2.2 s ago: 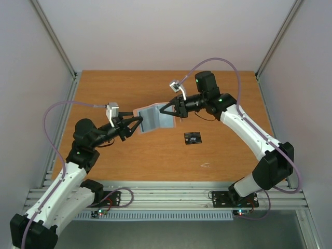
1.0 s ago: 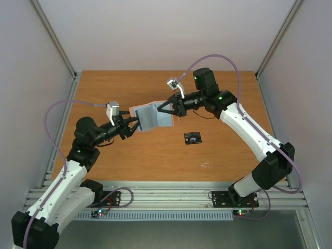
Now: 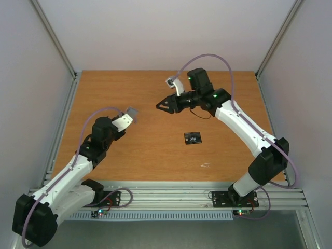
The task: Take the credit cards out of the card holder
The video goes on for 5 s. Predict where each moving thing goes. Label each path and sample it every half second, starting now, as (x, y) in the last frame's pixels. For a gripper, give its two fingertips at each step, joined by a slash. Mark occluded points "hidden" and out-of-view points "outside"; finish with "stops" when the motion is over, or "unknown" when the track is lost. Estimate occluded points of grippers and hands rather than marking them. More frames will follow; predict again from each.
pink card holder with clear sleeves: (131, 114) (135, 108) (143, 102) (145, 104) (144, 106) (143, 107) (139, 106) (133, 107) (132, 108) stops
black credit card: hidden (129, 110) (136, 105) (139, 108) (142, 108) (150, 107) (163, 104) hidden hidden hidden hidden
robot's left gripper: (119, 117)/(120, 118) (127, 109)/(128, 110) (135, 106)/(135, 106) (136, 108)/(137, 108) (136, 108)/(137, 110) (137, 109)/(137, 110) (133, 107)/(133, 107) (128, 109)/(129, 109) stops
robot's right gripper: (158, 108)/(161, 103) (145, 107)/(145, 105) (145, 110)/(145, 108) (145, 109)/(145, 108) (148, 110)/(148, 110) (156, 108)/(156, 108) (178, 105)/(178, 105) (194, 133)/(194, 133) (190, 134)/(190, 134) (194, 137)/(194, 137) (195, 139)/(194, 138)

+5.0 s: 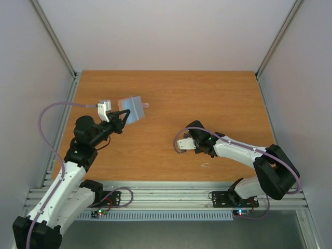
pink card holder with clear sleeves: (132, 109) (133, 110) (145, 113) (148, 113) (151, 113) (151, 112) (149, 111) (149, 111) (144, 110) (143, 109) (145, 112)
robot's left gripper: (128, 110)/(128, 110) (129, 111)/(130, 111) (138, 115)/(138, 116) (140, 117)/(140, 118) (136, 110)/(138, 114) (134, 108)/(138, 114) (138, 111)/(141, 116) (138, 111)/(142, 118) (139, 112)/(139, 112) (136, 110)/(137, 110) (138, 113)/(138, 114)
robot's right gripper: (196, 140)/(194, 138) (196, 139)/(192, 129) (167, 109)/(173, 89) (156, 118)/(156, 103) (160, 111)/(160, 110) (161, 112)/(161, 111) (158, 109)/(158, 108) (157, 107)/(158, 106) (157, 114)/(158, 104) (163, 109)/(164, 101) (166, 103)/(168, 94)

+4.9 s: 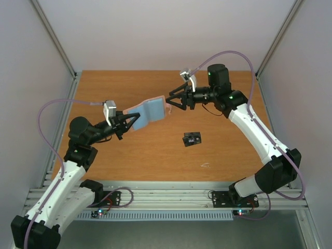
pink card holder with clear sleeves: (145, 112) (143, 113) (141, 114) (139, 114) (139, 114) (142, 113) (137, 107) (132, 103) (131, 103) (134, 102) (137, 106)
robot's left gripper: (138, 113)/(138, 114) (138, 113)/(139, 114) (138, 112)/(138, 113) (137, 111)/(138, 112) (138, 111)/(138, 112) (138, 112)/(139, 112) (134, 106)/(140, 112) (132, 105)/(142, 112) (135, 108)/(135, 108) (137, 110)/(138, 110) (140, 113)/(140, 113)
robot's right gripper: (167, 103)/(169, 93) (162, 111)/(162, 101) (157, 118)/(157, 107) (153, 120)/(154, 107) (155, 123)/(155, 110) (154, 121)/(155, 108) (146, 107)/(146, 106) (142, 103)/(142, 103) (138, 105)/(139, 103) (149, 108)/(151, 99) (156, 108)/(156, 106)

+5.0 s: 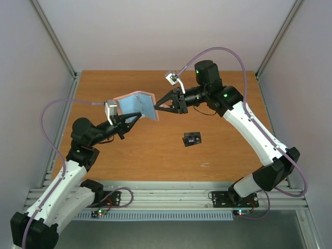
pink card holder with clear sleeves: (137, 106) (139, 107) (143, 102) (151, 101) (149, 106) (150, 110) (150, 110) (146, 106) (137, 100) (134, 106) (137, 95)
teal credit card: hidden hidden hidden (147, 102) (140, 105) (141, 109) (140, 108) (138, 106) (133, 102) (133, 107) (134, 100)
robot's left gripper: (140, 113)/(140, 113) (141, 114)/(141, 114) (134, 105)/(143, 115) (129, 105)/(140, 110) (131, 106)/(141, 113) (133, 108)/(142, 117) (135, 106)/(140, 120) (139, 111)/(140, 115) (128, 107)/(129, 107) (130, 112)/(131, 112) (134, 105)/(135, 105)
robot's right gripper: (156, 107)/(156, 106) (150, 108)/(151, 103) (153, 102)/(153, 102) (163, 101)/(163, 101) (153, 109)/(153, 109) (152, 114)/(152, 114) (160, 114)/(160, 114) (155, 110)/(155, 109) (170, 99)/(174, 92) (139, 110)/(140, 104) (144, 104)/(145, 100)

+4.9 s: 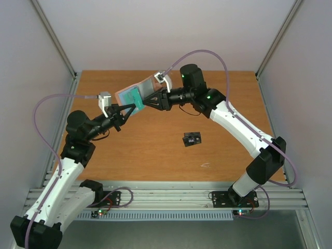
pink card holder with clear sleeves: (137, 95) (137, 96) (135, 96) (135, 101) (142, 102) (141, 100) (142, 102) (145, 103) (149, 103) (148, 103) (145, 101)
teal credit card: (134, 100) (134, 100) (133, 101) (132, 106) (140, 106) (139, 105) (141, 106) (144, 107) (148, 106) stops
robot's left gripper: (134, 104)/(134, 105) (134, 105)/(135, 105) (134, 105)/(135, 106) (136, 109)/(138, 112) (138, 112)/(138, 113) (137, 111)/(137, 112) (137, 110)/(138, 112) (139, 112)/(139, 114) (138, 111)/(138, 112) stops
robot's right gripper: (144, 104)/(145, 99) (142, 103)/(142, 101) (141, 103)/(141, 103) (141, 108)/(141, 108) (150, 107)/(150, 107) (147, 109)/(147, 106) (148, 107)/(148, 107) (153, 109)/(153, 109) (157, 108)/(157, 108) (155, 109)/(155, 109) (151, 108)/(150, 105)

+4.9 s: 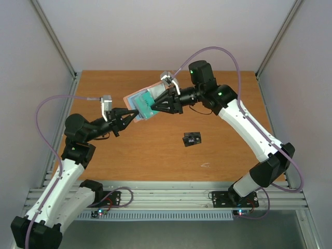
pink card holder with clear sleeves: (146, 101) (143, 100) (139, 105) (140, 104) (140, 105) (139, 104) (131, 97) (117, 100) stops
teal credit card: (146, 105) (146, 104) (142, 109) (143, 108) (143, 109) (152, 103) (165, 102) (167, 147) (162, 151) (161, 149) (160, 145)
robot's left gripper: (137, 110)/(137, 111) (136, 109)/(138, 112) (138, 111)/(139, 113) (138, 111)/(138, 112) (137, 111)/(138, 113) (138, 112)/(138, 113) (126, 105)/(127, 105) (114, 108)/(116, 108) stops
robot's right gripper: (152, 109)/(151, 105) (149, 106)/(149, 106) (146, 112)/(146, 111) (150, 107)/(150, 106) (149, 106)/(149, 106) (157, 103)/(157, 103) (170, 104)/(170, 104) (167, 145)/(167, 145) (162, 148)/(162, 148) (161, 145)/(161, 145) (161, 137)/(159, 131)

